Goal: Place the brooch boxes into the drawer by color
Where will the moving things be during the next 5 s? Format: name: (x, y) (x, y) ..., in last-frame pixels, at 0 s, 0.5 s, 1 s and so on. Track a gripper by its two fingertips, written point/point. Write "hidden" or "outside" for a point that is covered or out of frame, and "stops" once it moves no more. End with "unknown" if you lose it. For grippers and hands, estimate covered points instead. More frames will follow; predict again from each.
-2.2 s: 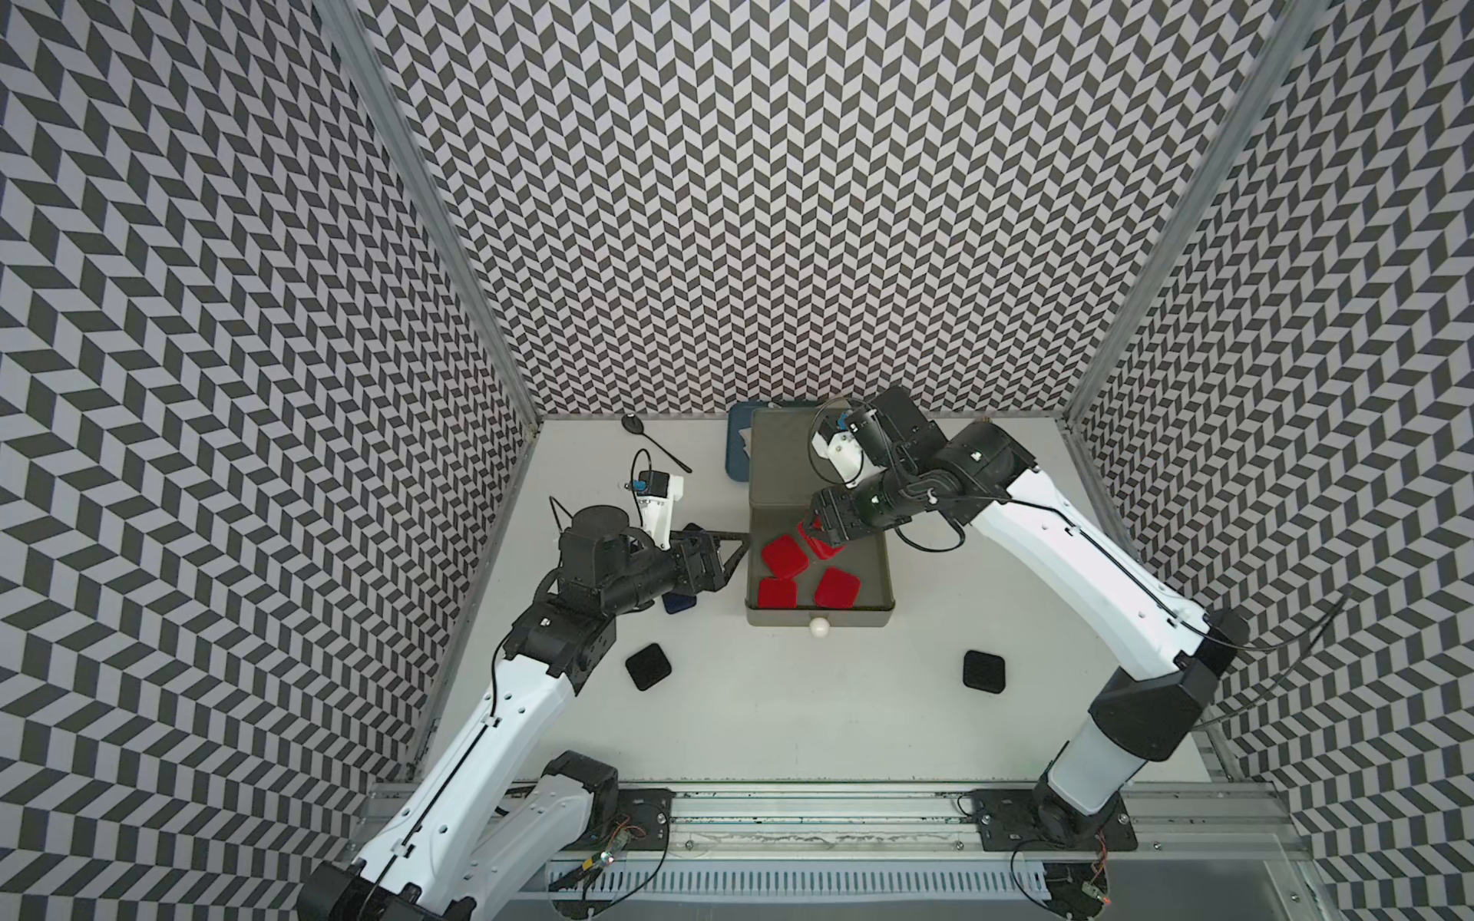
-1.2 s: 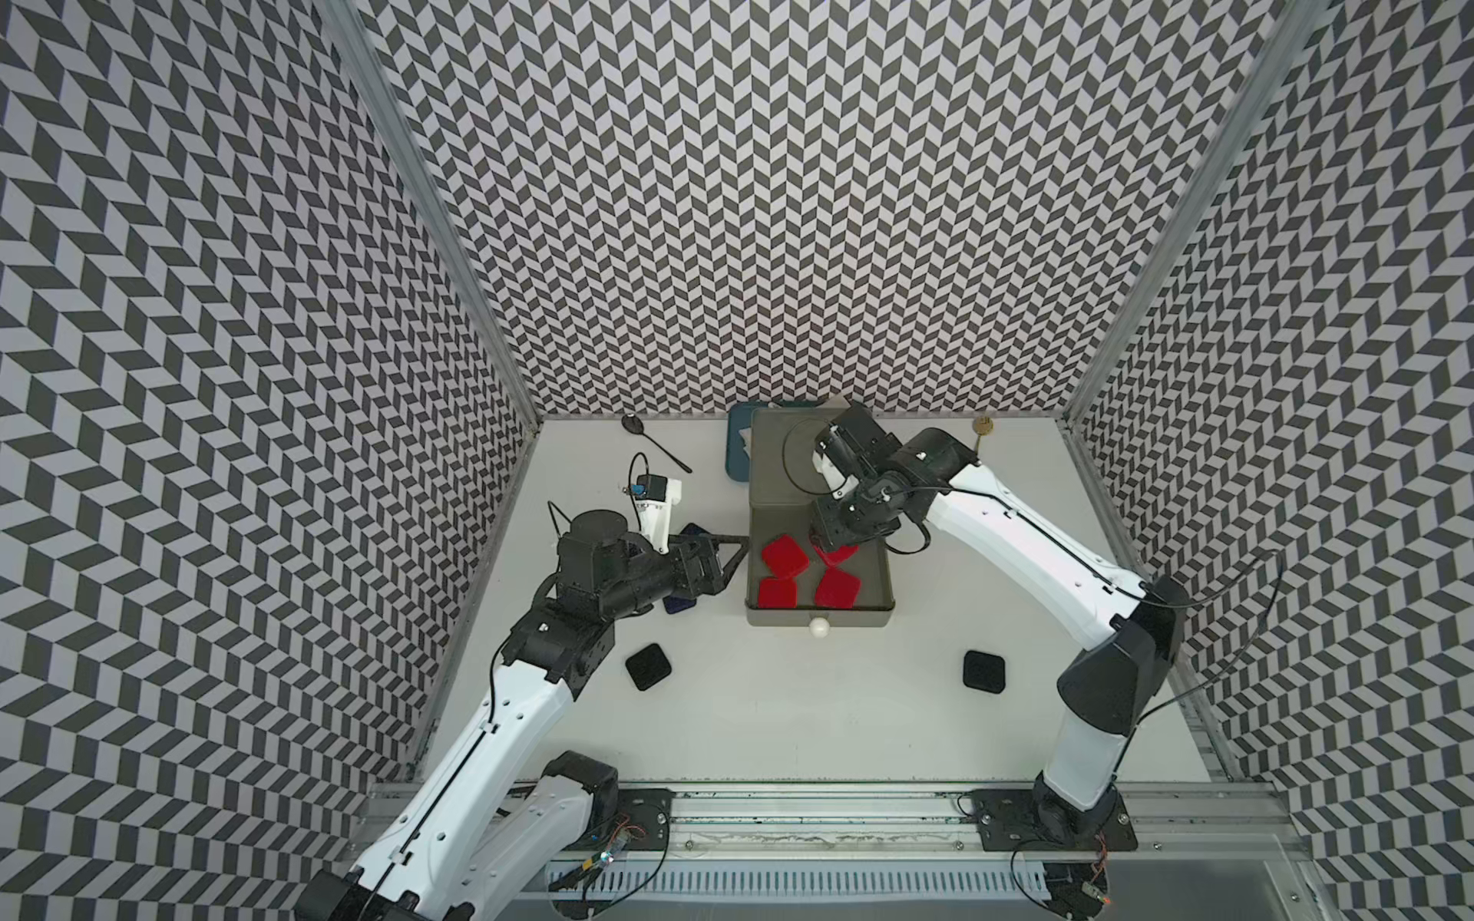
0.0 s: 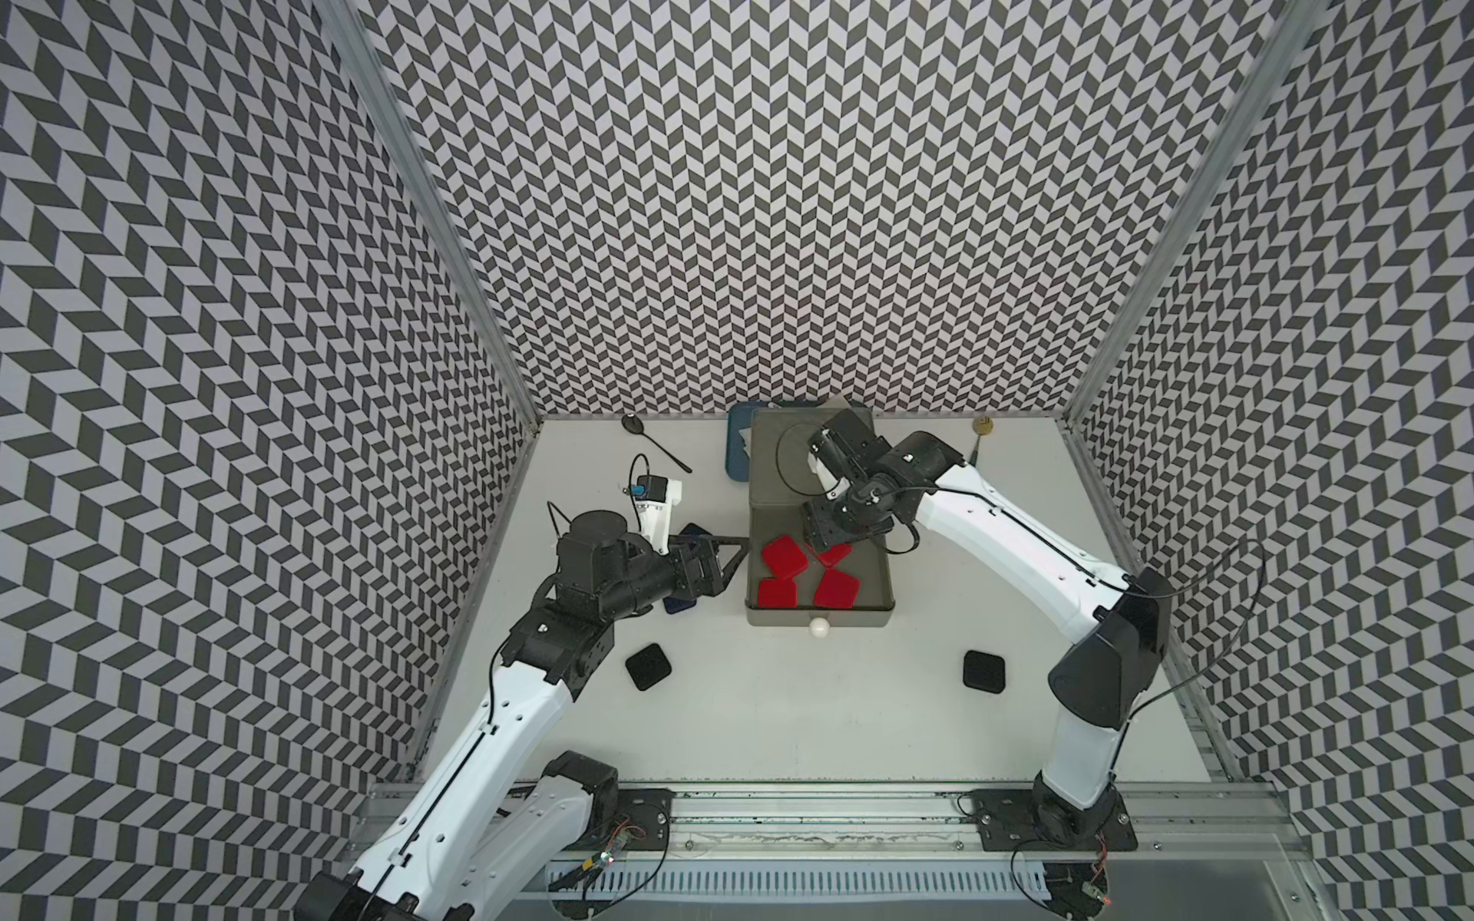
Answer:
robot's left gripper: (707, 540)/(748, 543) (692, 525)/(736, 527) (724, 604)/(740, 603) (780, 661)/(807, 659) (801, 638)/(829, 633) (805, 630)/(833, 624) (809, 631)/(836, 625) (816, 629)/(833, 626) (820, 625)/(836, 621) (821, 612)/(837, 609) (819, 597)/(835, 594)
robot's right gripper: (807, 537)/(848, 525) (818, 484)/(861, 474) (917, 435)/(959, 437) (917, 451)/(957, 453) (918, 457)/(958, 458) (919, 459)/(958, 459) (918, 461)/(957, 461) (917, 467)/(956, 467) stops

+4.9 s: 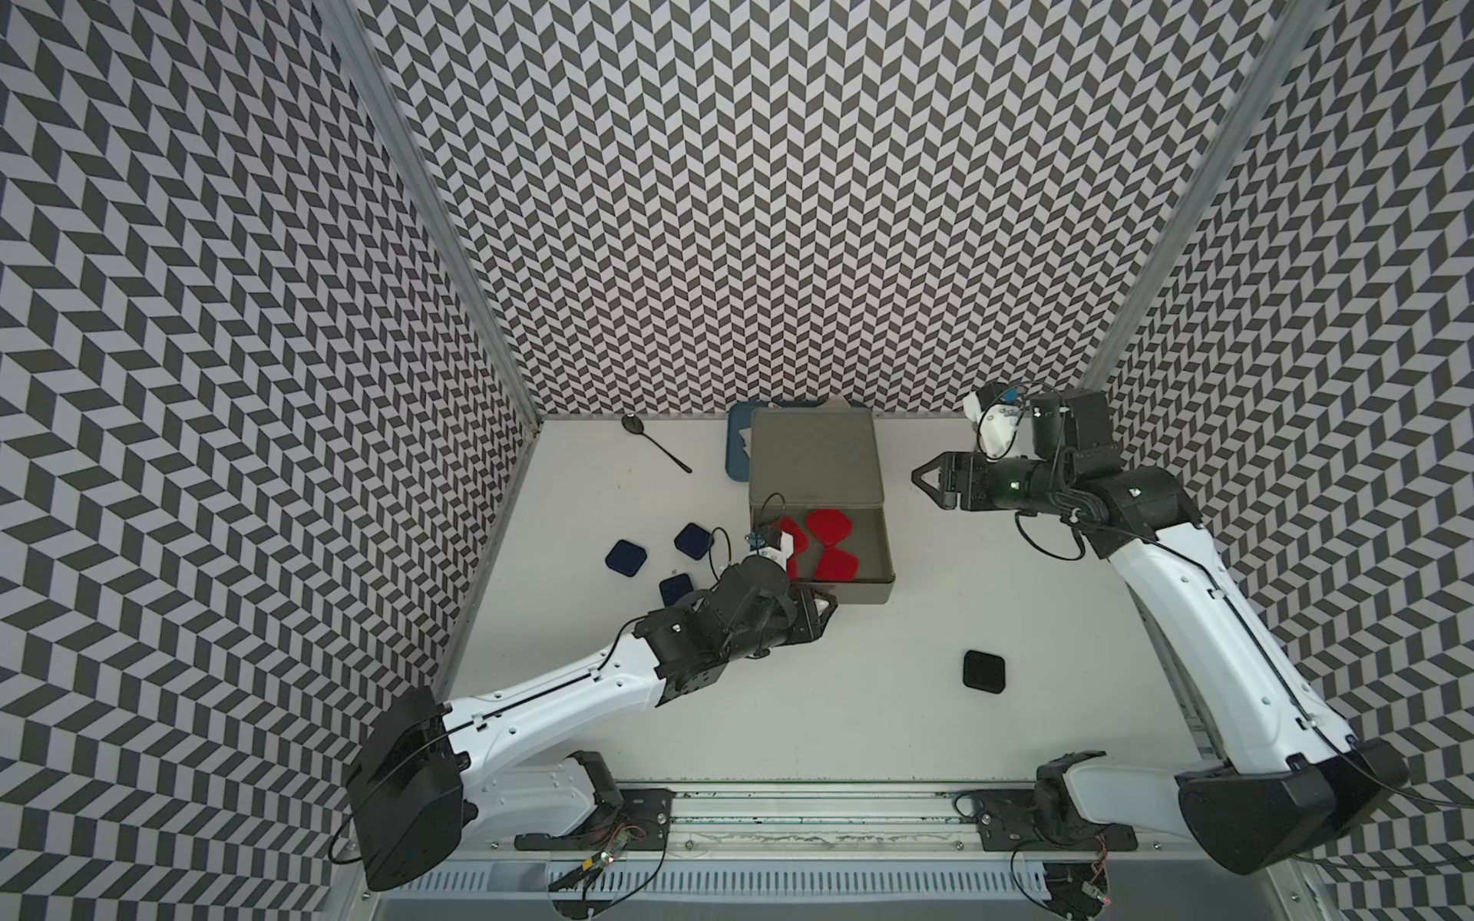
grey drawer with white knob: (822, 548) (820, 532) (818, 518) (815, 501) (815, 489) stops
robot's left gripper: (818, 603)/(834, 600) (818, 586)/(834, 583) (815, 571)/(831, 567) (814, 551)/(829, 547) (813, 534)/(828, 529) (815, 526)/(830, 522) (816, 527)/(835, 521) (813, 528)/(850, 515) (795, 520)/(835, 508) (766, 602)/(810, 601) (769, 591)/(815, 595)

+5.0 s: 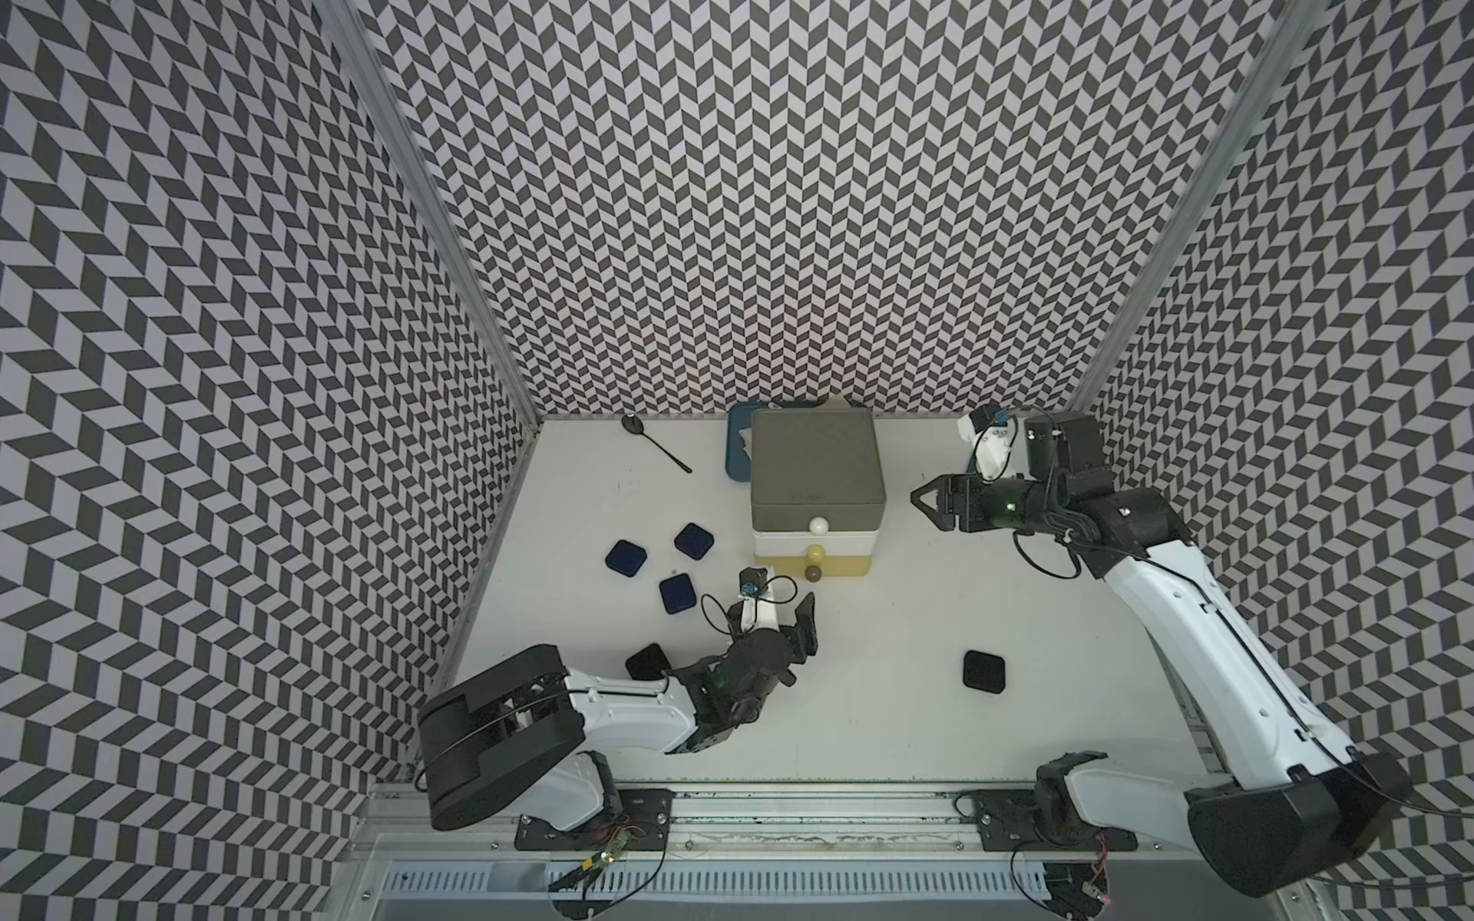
white drawer with yellow knob: (815, 509) (815, 509) (815, 509) (815, 509) (815, 509) (815, 509) (816, 514) (818, 537) (820, 565) (820, 576) (820, 585)
robot's left gripper: (766, 592)/(812, 596) (794, 570)/(837, 574) (796, 551)/(833, 553) (806, 548)/(834, 550) (808, 552)/(828, 552) (808, 551)/(826, 552) (810, 557)/(828, 557) (809, 592)/(828, 593) (812, 633)/(831, 635) (814, 650)/(832, 653) (799, 651)/(845, 657)

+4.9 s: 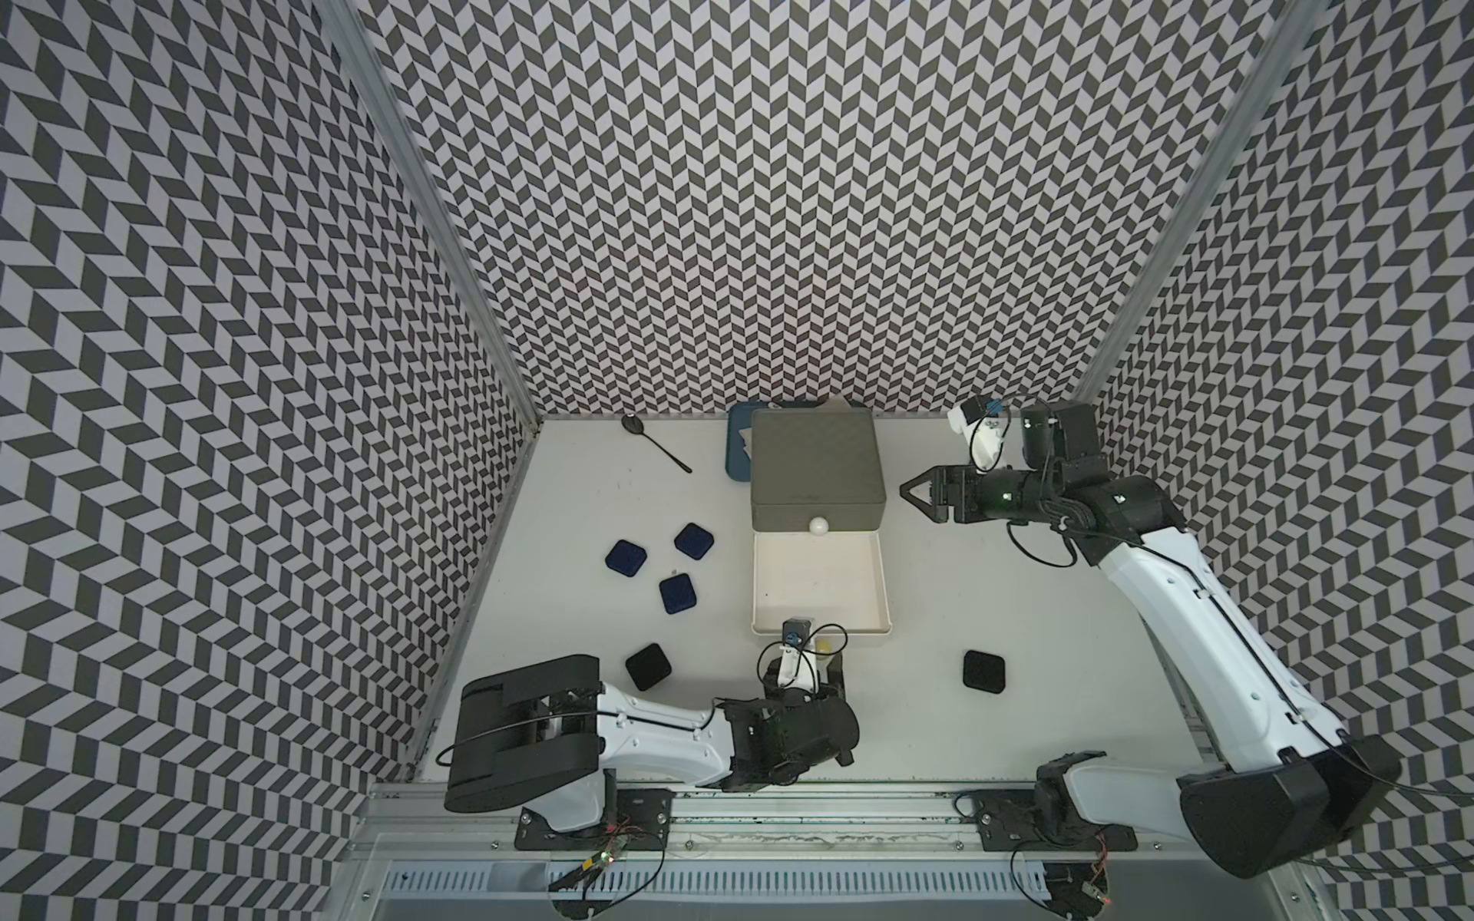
black brooch box: (647, 668) (647, 668) (647, 668) (647, 668) (647, 668) (647, 668) (645, 672) (645, 674) (646, 670) (647, 665) (669, 565)
robot's left gripper: (803, 651)/(840, 656) (798, 640)/(862, 648) (748, 571)/(810, 559) (520, 498)/(572, 459) (469, 525)/(519, 480) (439, 479)/(484, 430) (457, 486)/(497, 438) (463, 484)/(503, 437) (466, 483)/(505, 437) (463, 465)/(505, 420) (482, 460)/(522, 419)
robot's right gripper: (902, 490)/(937, 487) (904, 489)/(940, 486) (882, 497)/(919, 486) (743, 581)/(777, 540) (667, 654)/(699, 604) (631, 677)/(661, 630) (631, 695)/(659, 649) (632, 692)/(659, 651) (635, 686)/(658, 652) (637, 679)/(661, 645) (642, 592)/(671, 561)

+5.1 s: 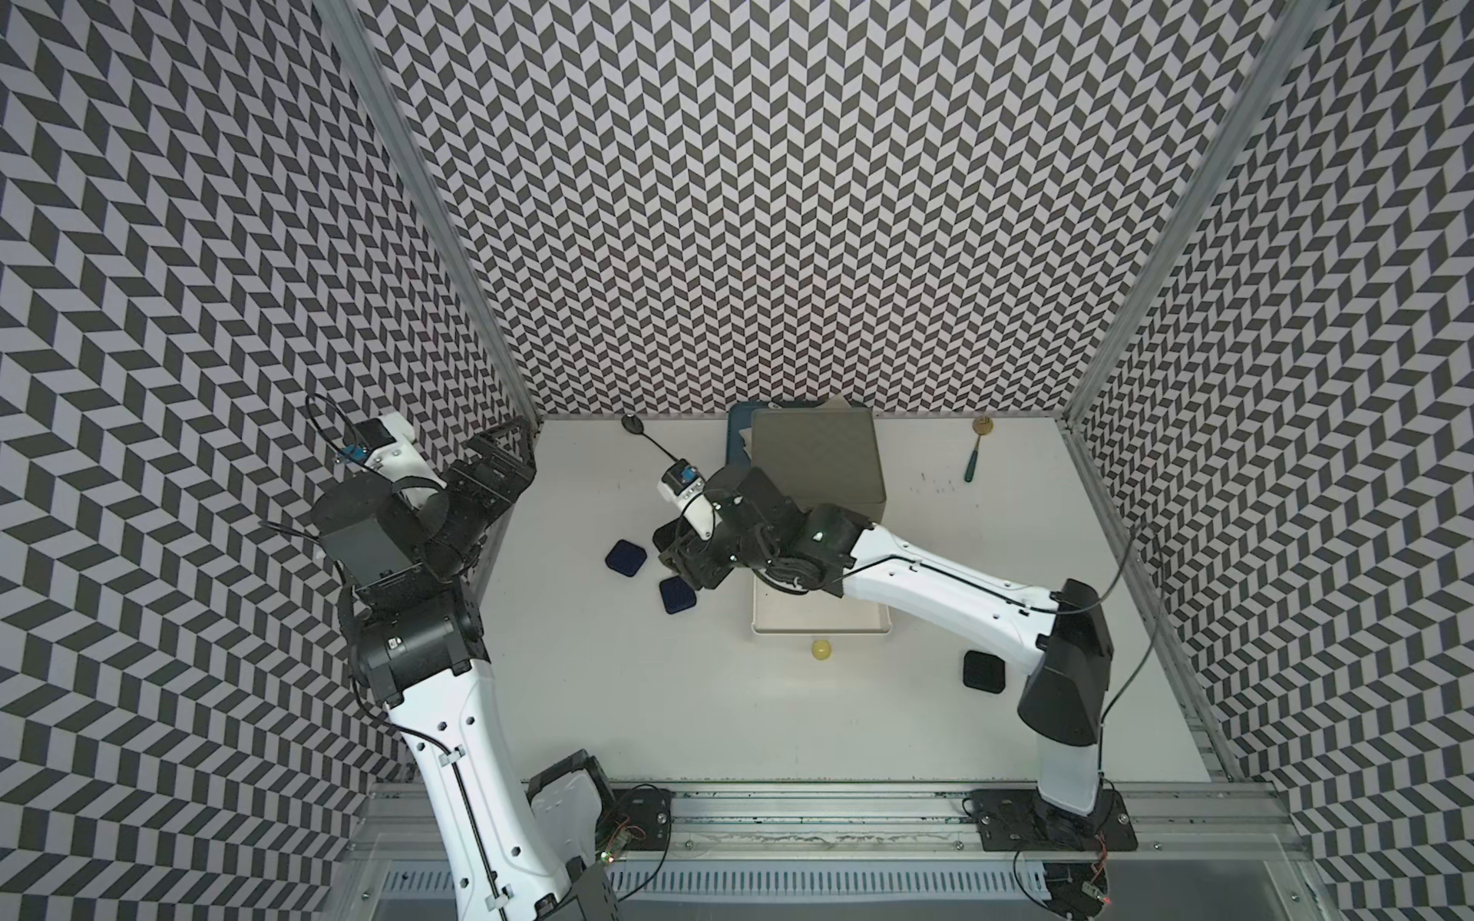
black brooch box: (675, 539) (770, 502) (799, 551) (797, 575) (792, 585) stops
robot's left gripper: (487, 461)/(525, 421) (512, 480)/(549, 444) (521, 488)/(558, 454) (528, 499)/(567, 466) (539, 515)/(578, 482) (539, 514)/(580, 484) (539, 514)/(580, 484) (539, 515)/(581, 484) (539, 516)/(581, 486) (541, 516)/(583, 487) (550, 503)/(595, 476)
robot's right gripper: (661, 558)/(691, 529) (755, 513)/(788, 487) (787, 573)/(818, 548) (787, 594)/(816, 569) (781, 600)/(811, 577) (776, 602)/(806, 581) (776, 605)/(805, 583) (774, 606)/(806, 582) (772, 607)/(810, 579) (766, 593)/(809, 562) (793, 572)/(841, 540)

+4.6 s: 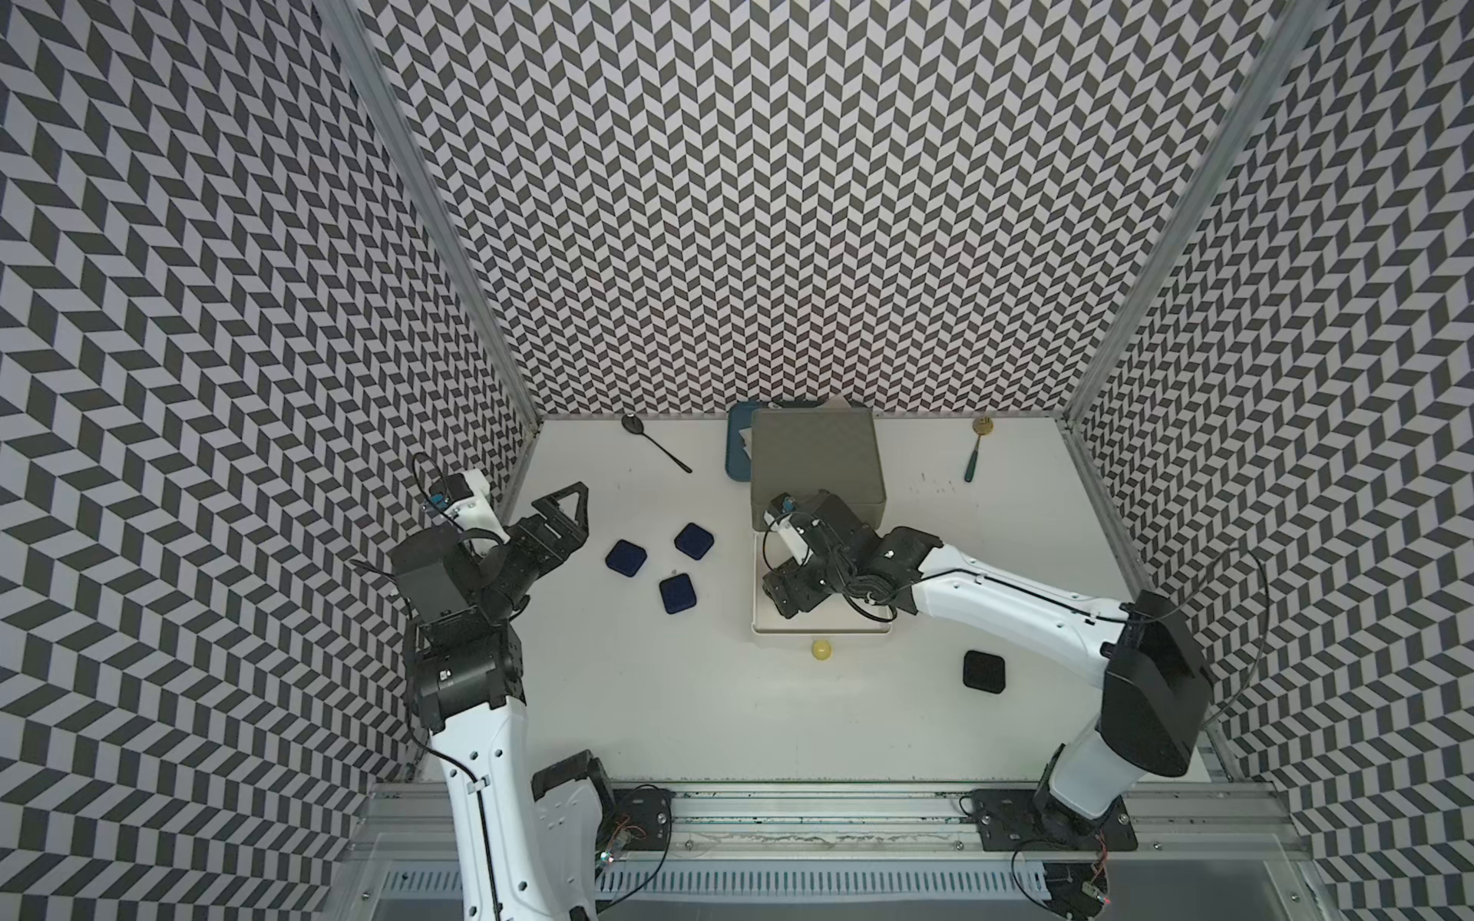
robot's left gripper: (541, 516)/(583, 487) (557, 500)/(603, 475) (642, 491)/(692, 476) (663, 481)/(713, 469) (666, 487)/(716, 476) stops
robot's right gripper: (766, 588)/(809, 557) (806, 569)/(856, 537) (931, 568)/(995, 568) (947, 614)/(1007, 626) (947, 633)/(1008, 648) (943, 669)/(1004, 687) (943, 668)/(1001, 685) (933, 680)/(993, 693) (935, 690)/(986, 699) (938, 690)/(977, 697) (928, 656)/(966, 661)

